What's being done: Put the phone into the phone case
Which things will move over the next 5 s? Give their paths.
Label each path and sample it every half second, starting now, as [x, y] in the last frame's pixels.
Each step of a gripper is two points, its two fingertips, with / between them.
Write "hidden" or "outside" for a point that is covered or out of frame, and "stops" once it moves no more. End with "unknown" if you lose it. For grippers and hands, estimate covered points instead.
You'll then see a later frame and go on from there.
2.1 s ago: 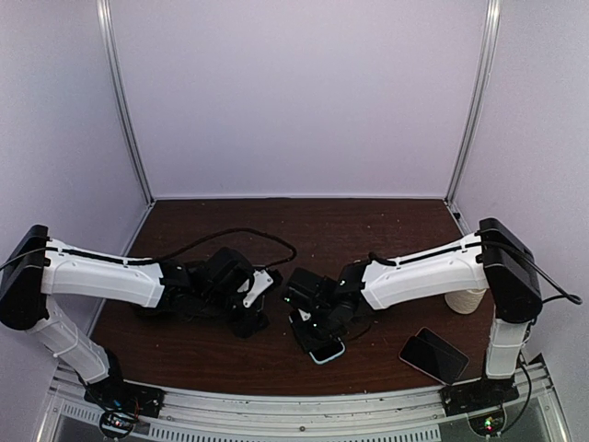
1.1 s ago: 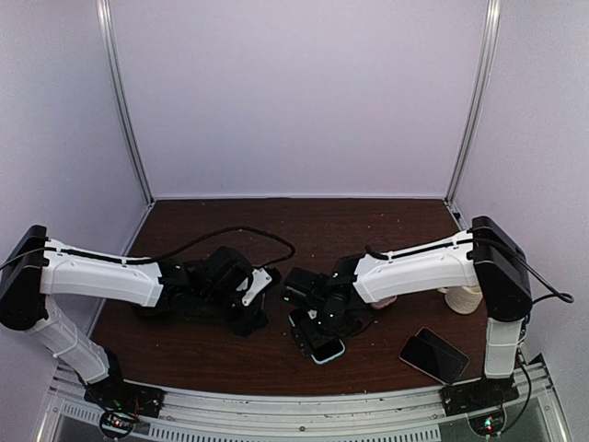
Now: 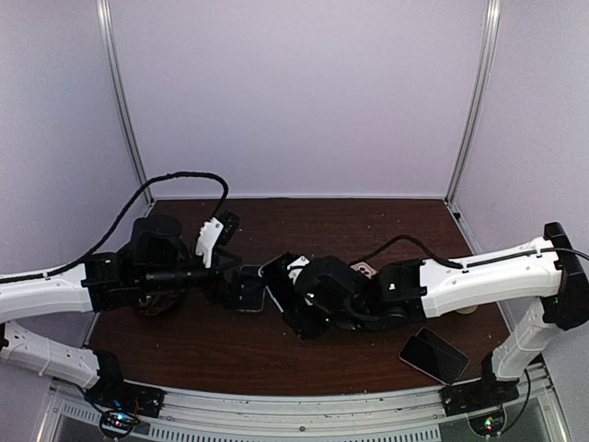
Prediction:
light blue phone case: [286, 285] [269, 274] [278, 291] [278, 320] [278, 344] [276, 347] [279, 342] [283, 331] [284, 320] [278, 318] [276, 316]
black smartphone: [287, 284] [270, 274] [280, 292] [280, 321] [280, 346] [278, 349] [280, 345] [284, 334] [286, 323] [280, 321] [278, 318]
left gripper: [258, 291]/[243, 262] [255, 276]/[248, 265] [263, 289]/[259, 281] [266, 317]/[262, 310] [269, 340]/[264, 334] [267, 341]/[262, 336] [272, 333]/[268, 327] [279, 326]/[274, 321] [284, 322]/[278, 318] [278, 321]/[273, 317] [276, 319]/[272, 314]
right gripper: [283, 311]/[299, 285] [267, 304]/[284, 274] [281, 327]/[298, 297] [284, 330]/[295, 313] [285, 332]/[291, 327] [283, 332]/[289, 326] [287, 329]/[293, 322] [291, 317]/[297, 311] [296, 308]/[303, 297] [306, 330]/[316, 295] [292, 343]/[302, 321]

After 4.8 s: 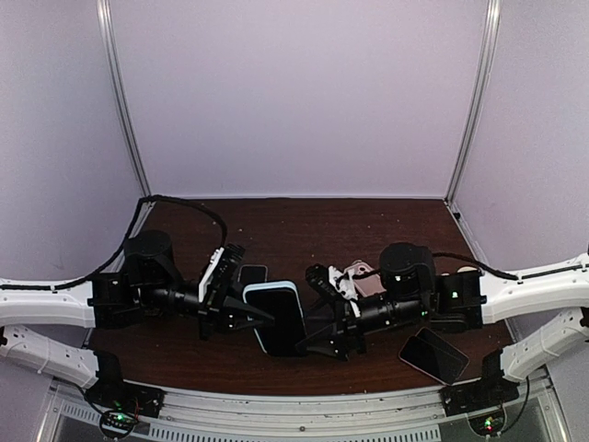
light blue phone case: [275, 318] [279, 311] [290, 306] [317, 316] [328, 320] stops
black smartphone: [277, 320] [281, 314] [292, 309] [318, 317] [328, 319] stops
left gripper: [275, 321]/[271, 317] [278, 313]/[273, 309] [282, 318]/[275, 309] [272, 324]/[267, 305] [269, 342]/[285, 332] [285, 343]/[299, 338] [295, 343]/[307, 338] [302, 341]/[313, 335] [301, 338]/[311, 332] [288, 327]/[298, 322] [274, 319]/[285, 313]
right gripper: [295, 347]/[306, 316] [286, 336]/[294, 330] [297, 330]/[303, 324] [324, 335]/[331, 331] [335, 331]/[345, 330] [338, 326]/[349, 325] [346, 322]/[354, 322] [345, 326]/[355, 325] [338, 335]/[353, 331] [328, 340]/[349, 331] [313, 341]/[345, 332]

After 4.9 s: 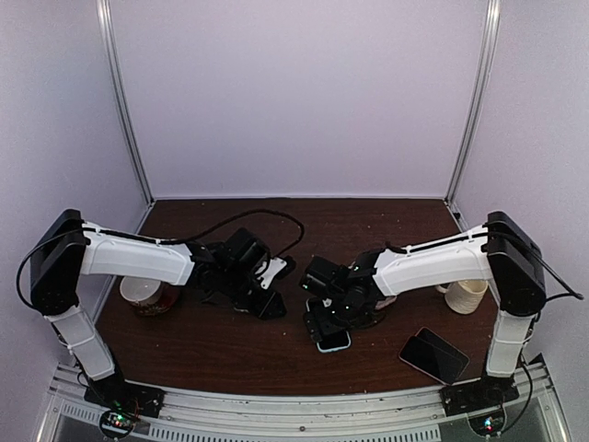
light blue phone case: [328, 324] [324, 325] [323, 326] [305, 290] [299, 276] [292, 286] [286, 308] [284, 315] [283, 314] stops
black smartphone: [328, 323] [324, 324] [323, 325] [306, 290] [299, 276] [292, 286] [286, 308] [284, 315] [283, 315] stops
left gripper: [274, 319]/[285, 313] [274, 319]/[285, 313] [274, 317]/[286, 310] [278, 287]/[277, 276] [280, 273]/[278, 263] [281, 275]/[277, 269] [272, 297]/[268, 292] [271, 304]/[267, 299] [269, 303]/[266, 298] stops
right gripper: [314, 341]/[346, 331] [309, 343]/[342, 332] [311, 344]/[342, 332] [297, 318]/[320, 296] [290, 305]/[312, 280] [304, 307]/[326, 283] [298, 308]/[313, 262] [289, 297]/[299, 277] [290, 300]/[297, 294] [295, 312]/[302, 306] [293, 316]/[300, 310]

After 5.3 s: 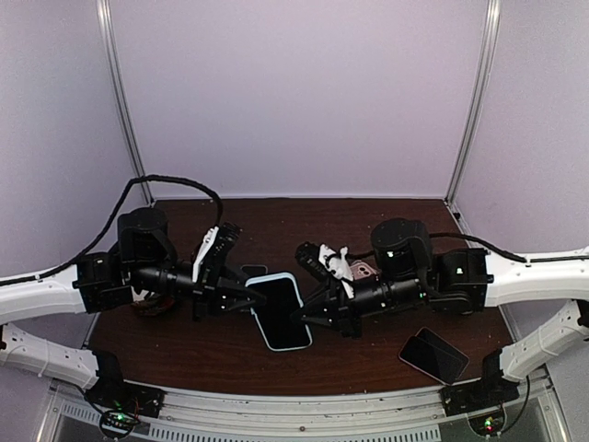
light blue phone case: [279, 311] [296, 280] [283, 279] [284, 283] [285, 287] stops
black smartphone: [279, 312] [296, 280] [283, 279] [283, 282] [285, 287] stops
pink phone case: [370, 285] [370, 285] [370, 285] [370, 285] [370, 285] [370, 285] [370, 285] [370, 285] [370, 287] [372, 280] [356, 310]
left gripper: [267, 301]/[263, 296] [244, 276]/[236, 248] [219, 280]/[231, 269] [219, 281]/[231, 271] [220, 281]/[232, 271] [221, 282]/[233, 272] [221, 282]/[233, 272] [223, 282]/[235, 272] stops
right gripper: [291, 317]/[298, 311] [304, 282]/[311, 280] [291, 274]/[297, 278] [291, 277]/[300, 281] [291, 286]/[303, 288] [292, 289]/[304, 288] [312, 278]/[327, 275] [348, 285]/[374, 275] [355, 294]/[381, 281] [356, 286]/[384, 274] [340, 318]/[370, 311]

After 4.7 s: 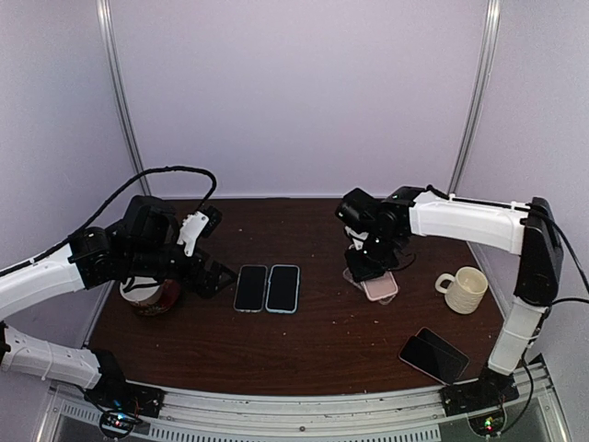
pink phone case: [374, 276] [345, 323] [332, 338] stops
black smartphone with pinkish rim: [431, 360] [431, 360] [431, 360] [431, 360] [431, 360] [431, 360] [431, 359] [432, 357] [424, 344] [414, 337] [408, 334]
right gripper: [356, 281]/[387, 270] [329, 331]/[361, 325] [314, 340]/[355, 332] [324, 335]/[373, 322] [354, 345]/[401, 329] [384, 356]/[428, 335] [399, 358]/[442, 335] [402, 354]/[442, 336] [397, 340]/[431, 326] [389, 329]/[422, 318] [385, 325]/[416, 314]

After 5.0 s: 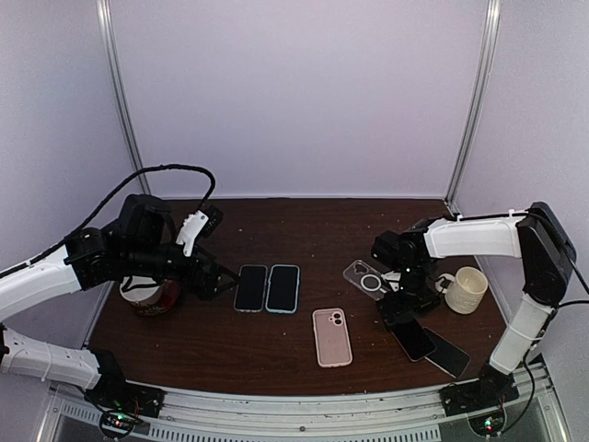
black smartphone with pinkish rim: [408, 334] [409, 334] [407, 327] [361, 318] [336, 329] [331, 334] [326, 320] [297, 256] [283, 247] [281, 244] [267, 225]
left gripper: [229, 287]/[240, 279] [229, 287]/[240, 279] [230, 287]/[241, 279] [228, 299]/[240, 289] [234, 320]/[253, 307] [236, 325]/[257, 312] [241, 319]/[256, 303] [263, 290]/[250, 264] [273, 281]/[263, 266] [275, 278]/[270, 269] [266, 260]/[262, 254]
right gripper: [386, 325]/[416, 314] [387, 336]/[417, 321] [387, 328]/[414, 314] [344, 318]/[376, 313] [318, 333]/[353, 329] [314, 339]/[349, 335] [308, 323]/[343, 320] [278, 253]/[313, 256] [263, 246]/[300, 250] [261, 243]/[298, 247] [273, 264]/[297, 242]

